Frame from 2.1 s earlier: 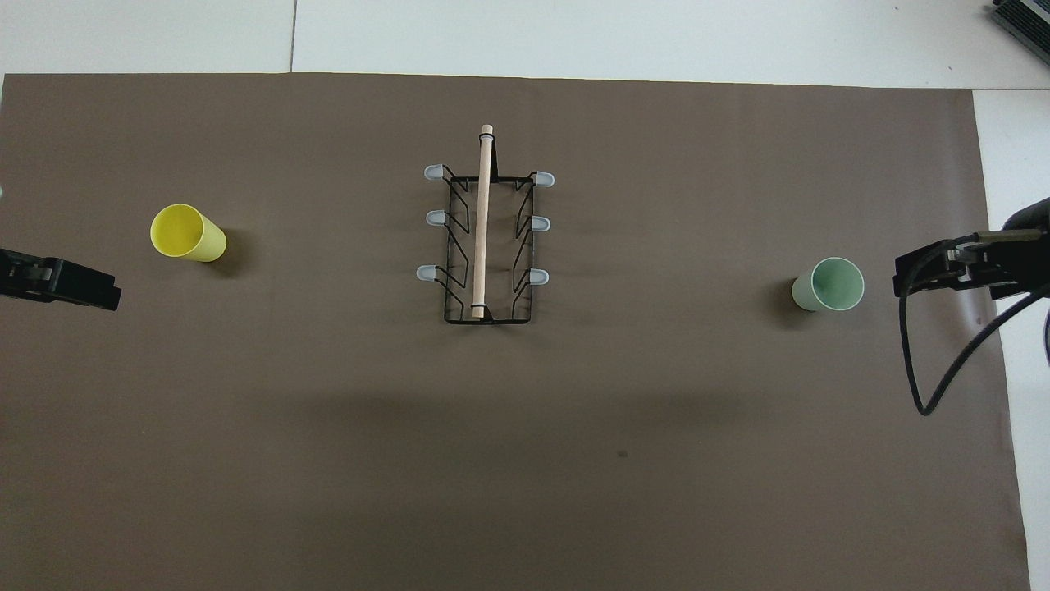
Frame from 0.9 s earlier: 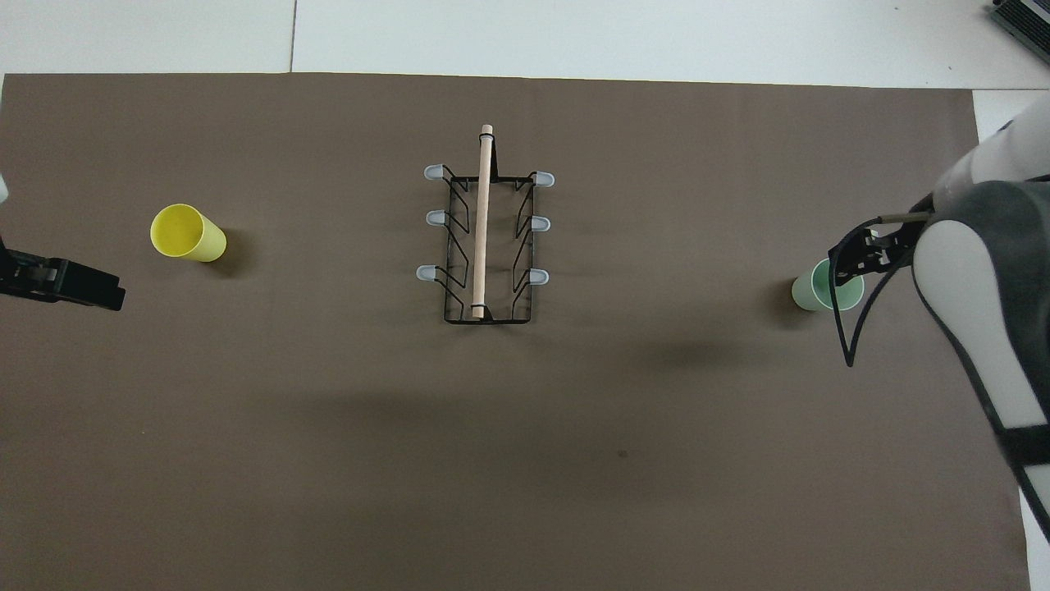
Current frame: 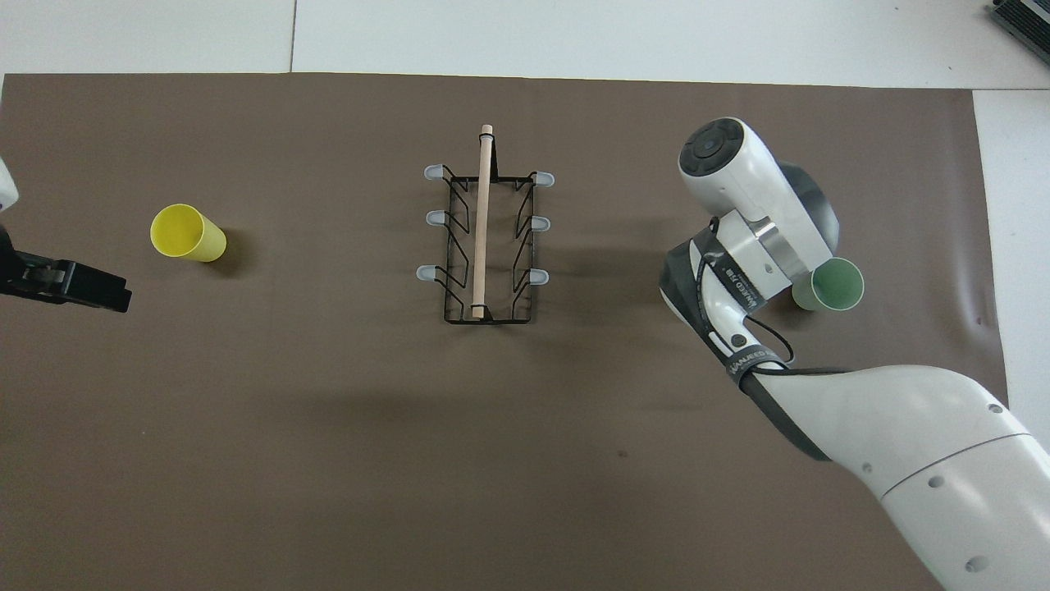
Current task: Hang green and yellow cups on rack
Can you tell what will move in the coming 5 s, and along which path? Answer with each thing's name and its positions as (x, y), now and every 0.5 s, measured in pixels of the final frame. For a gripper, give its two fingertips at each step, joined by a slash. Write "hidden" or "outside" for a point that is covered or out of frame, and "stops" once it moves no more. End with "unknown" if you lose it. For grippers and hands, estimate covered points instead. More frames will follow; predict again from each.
pale green cup: (829, 286) (829, 286) (829, 285) (832, 282) (835, 280) (824, 273) hidden (712, 242) (668, 229) (635, 215) (573, 226)
robot's left gripper: (118, 300)/(27, 288) (113, 290)/(24, 282) (100, 238)/(26, 261) (118, 186)/(75, 247) (116, 163)/(103, 226) (118, 153)/(114, 213) (109, 161)/(115, 218) (150, 204)/(153, 257) (170, 221)/(176, 275) (185, 213)/(197, 266) (200, 206)/(212, 259)
robot's right gripper: (809, 230)/(779, 281) (805, 252)/(802, 308) (815, 255)/(821, 311) (822, 260)/(830, 304) (824, 260)/(829, 300) (808, 249)/(796, 291) (771, 256)/(749, 293) (726, 224)/(699, 258) (673, 212)/(649, 245) (635, 194)/(609, 227) (576, 204)/(548, 237)

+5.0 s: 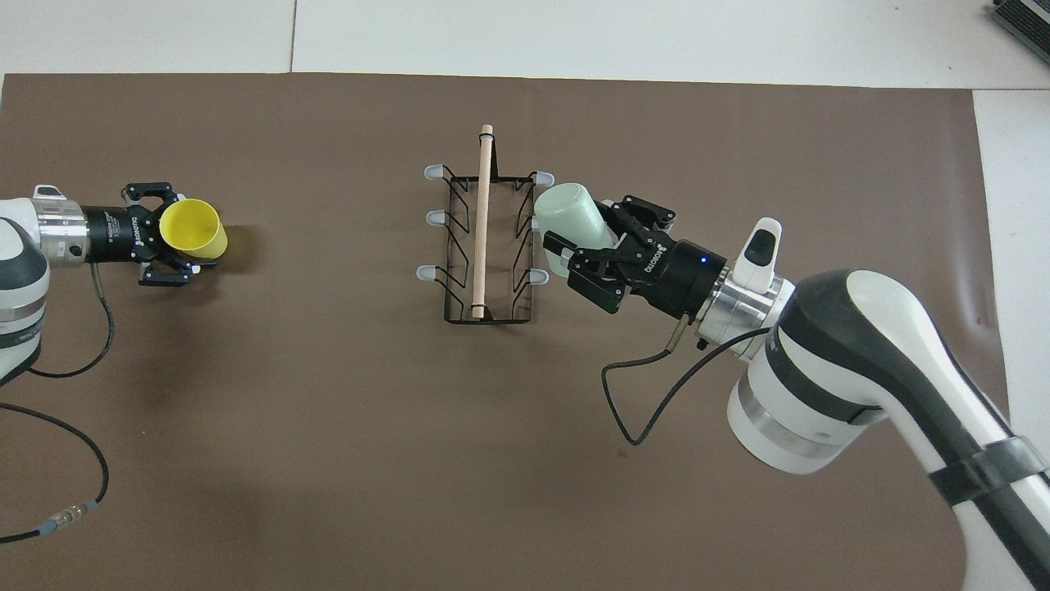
yellow cup: (194, 230) (225, 214) (209, 202) (219, 207) (287, 238) hidden (385, 266) (396, 270) (407, 271) hidden (436, 274)
pale green cup: (571, 227) (549, 246) (540, 248) (535, 253) (536, 257) (538, 268) (530, 281) stops
robot's left gripper: (201, 206)/(213, 259) (231, 204)/(239, 239) (207, 187)/(212, 225) (215, 181)/(207, 222) (311, 216)/(284, 250) (364, 234)/(338, 270) (387, 237)/(359, 271) (396, 238)/(369, 272) (419, 232)/(381, 278) (423, 233)/(370, 278) (364, 228)/(295, 251)
robot's right gripper: (576, 204)/(548, 237) (552, 223)/(525, 258) (537, 224)/(512, 262) (535, 226)/(510, 265) (536, 229)/(511, 267) (551, 234)/(517, 284) (576, 217)/(537, 268) (685, 181)/(648, 242) (770, 177)/(748, 242) (846, 167)/(843, 232) (874, 171)/(869, 236)

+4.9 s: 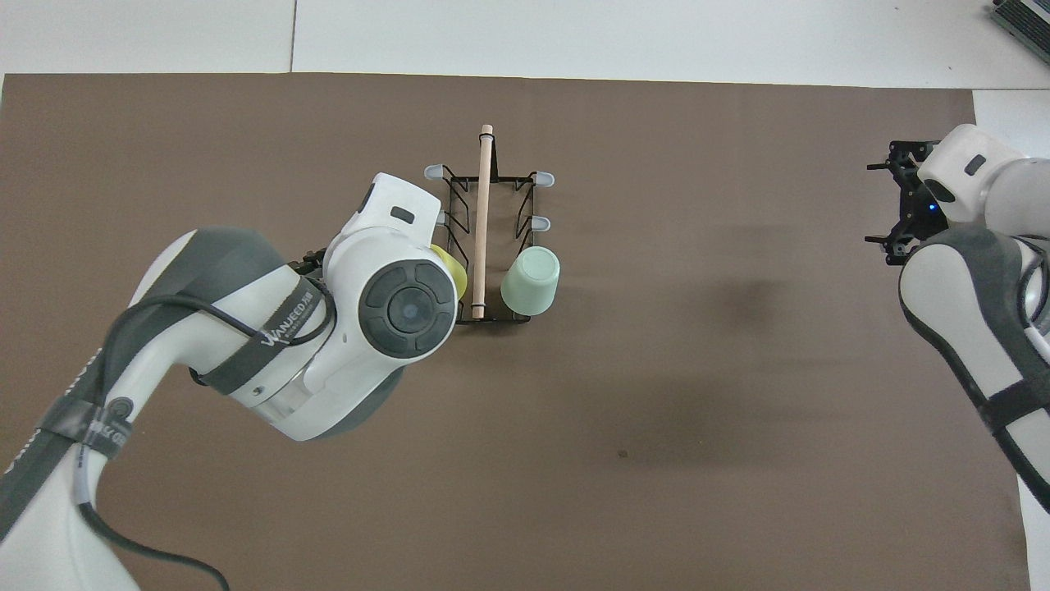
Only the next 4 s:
robot's left gripper: (382, 231)/(315, 257) (308, 220)/(233, 235) (232, 222)/(152, 229) (170, 248)/(90, 249) (93, 286)/(8, 277) (105, 301)/(18, 286) (126, 286)/(40, 272) (144, 288)/(57, 277) (145, 289)/(57, 279)
robot's right gripper: (875, 168)/(873, 234) (846, 191)/(825, 254) (811, 228)/(760, 276) (867, 272)/(786, 288) (1003, 312)/(916, 303) (1007, 321)/(921, 310) (1008, 318)/(917, 314) (1006, 319)/(915, 316) (1003, 307)/(912, 305)

